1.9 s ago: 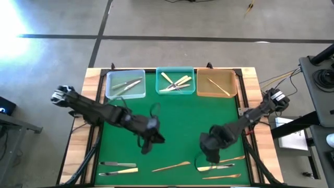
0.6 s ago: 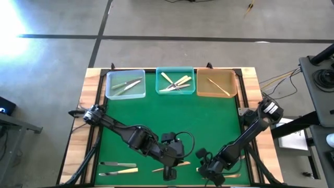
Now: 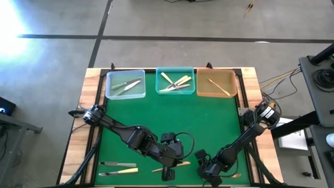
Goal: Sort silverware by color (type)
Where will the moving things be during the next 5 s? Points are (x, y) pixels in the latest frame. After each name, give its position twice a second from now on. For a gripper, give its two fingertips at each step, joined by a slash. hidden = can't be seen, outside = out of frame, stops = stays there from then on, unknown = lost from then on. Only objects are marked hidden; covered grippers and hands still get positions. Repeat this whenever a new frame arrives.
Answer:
cream-handled knife: (216, 167) (216, 167) (217, 166) (210, 158) (193, 135) (177, 101) (183, 76) (175, 82) (174, 85) stops
robot's left gripper: (182, 161)/(182, 163) (180, 162)/(180, 164) (174, 162)/(174, 164) (170, 165)/(170, 167) (158, 158)/(158, 160) (151, 137)/(151, 139) (153, 105)/(154, 107) (155, 97)/(156, 99) (152, 96)/(152, 97) (150, 100)/(151, 102) (147, 118)/(148, 119)
robot's right gripper: (202, 174)/(199, 169) (201, 173)/(200, 170) (203, 173)/(202, 171) (197, 164)/(196, 161) (176, 135)/(176, 132) (167, 96)/(167, 93) (173, 69)/(174, 67) (167, 71)/(168, 69) (178, 80)/(180, 76) (197, 102)/(198, 99) (212, 143)/(212, 139)

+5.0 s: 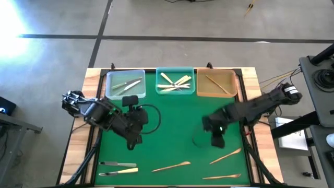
wooden knife: (226, 156) (226, 156) hidden hidden hidden hidden hidden (211, 110) hidden (216, 86) (211, 89)
robot's left gripper: (147, 118)/(148, 119) (144, 129)/(144, 131) (144, 130)/(144, 132) (144, 130)/(144, 132) (144, 129)/(145, 131) (145, 129)/(145, 131) (145, 129)/(145, 131) (146, 122)/(146, 124) (148, 100)/(149, 102) (147, 82)/(148, 84) (147, 83)/(148, 85)
robot's right gripper: (212, 143)/(212, 139) (217, 159)/(215, 154) (214, 167)/(212, 162) (212, 164)/(211, 160) (212, 162)/(212, 161) (205, 154)/(205, 154) (196, 130)/(196, 130) (198, 104)/(198, 104) (205, 81)/(205, 81) (206, 78)/(207, 77) (210, 86)/(211, 85)

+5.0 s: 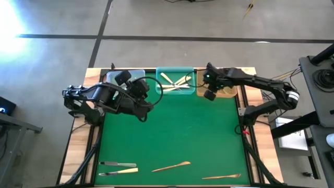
robot's left gripper: (147, 83)/(148, 85) (147, 90)/(148, 91) (148, 113)/(148, 114) (150, 131)/(151, 133) (150, 133)/(150, 134) stops
robot's right gripper: (210, 86)/(211, 85) (210, 118)/(210, 117) (219, 154)/(220, 153) (217, 177)/(217, 175) outside/(209, 186) (210, 185)/(208, 182) (209, 183)/(206, 177) (207, 178)/(205, 173) (207, 172)/(207, 169) (205, 170)/(205, 169) (202, 167)/(202, 167)

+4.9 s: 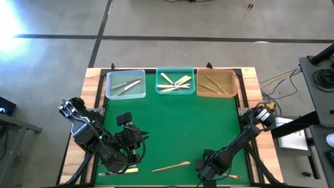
wooden knife: (222, 174) hidden hidden hidden (217, 82) stops
robot's left gripper: (149, 134)/(149, 136) (149, 134)/(149, 135) (149, 133)/(149, 135) (150, 123)/(151, 125) (150, 114)/(151, 116) (149, 110)/(150, 112) (144, 116)/(145, 117) (128, 154)/(129, 156) (122, 187)/outside (125, 186)/(125, 187) (129, 179)/(129, 180)
robot's right gripper: (203, 170)/(203, 170) (191, 140)/(191, 140) (195, 88)/(196, 88) (205, 77)/(205, 77) (204, 75)/(204, 74) (203, 76)/(204, 75) (196, 93)/(197, 91) (194, 133)/(194, 131) (195, 158)/(195, 155) (194, 163)/(194, 160) (194, 163)/(194, 160)

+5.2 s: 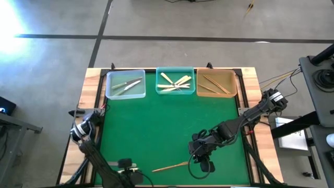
cream-handled knife: (119, 172) (119, 172) (119, 172) (119, 171) (121, 170) (123, 168) (131, 154) (138, 137) hidden hidden (175, 83)
robot's left gripper: (132, 176)/(132, 178) (133, 174)/(133, 178) (130, 166)/(130, 172) (132, 168)/(132, 173) (133, 170)/(133, 172) (136, 174)/(136, 176) (141, 153)/(141, 155) (153, 132)/(152, 134) (171, 104)/(171, 106) (188, 73)/(189, 75) (187, 74)/(188, 77)
robot's right gripper: (194, 163)/(194, 160) (194, 162)/(193, 159) (194, 162)/(193, 159) (193, 161)/(192, 158) (192, 160)/(192, 157) (192, 160)/(192, 157) (193, 160)/(192, 157) (194, 159)/(194, 156) (198, 160)/(198, 157) (200, 144)/(200, 141) (208, 122)/(208, 119)

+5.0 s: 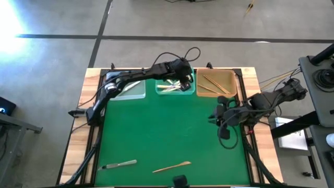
green-handled knife: (118, 165) (118, 165) (118, 165) (118, 165) (118, 165) (118, 165) (121, 164) (130, 154) (138, 130) (133, 111) (129, 92)
robot's left gripper: (187, 74)/(188, 77) (176, 90)/(177, 94) (143, 141)/(143, 146) (129, 160)/(130, 164) (132, 161)/(133, 165) (132, 159)/(133, 163) (132, 162)/(132, 162) (141, 161)/(141, 162) (161, 122)/(161, 122) (154, 80)/(154, 81) (138, 75)/(138, 75)
robot's right gripper: (208, 122)/(208, 119) (211, 120)/(211, 116) (211, 119)/(211, 115) (210, 119)/(211, 116) (210, 120)/(211, 116) (210, 120)/(211, 116) (210, 119)/(211, 116) (211, 120)/(211, 117) (211, 120)/(212, 117) (212, 120)/(213, 117) (211, 115)/(212, 113)

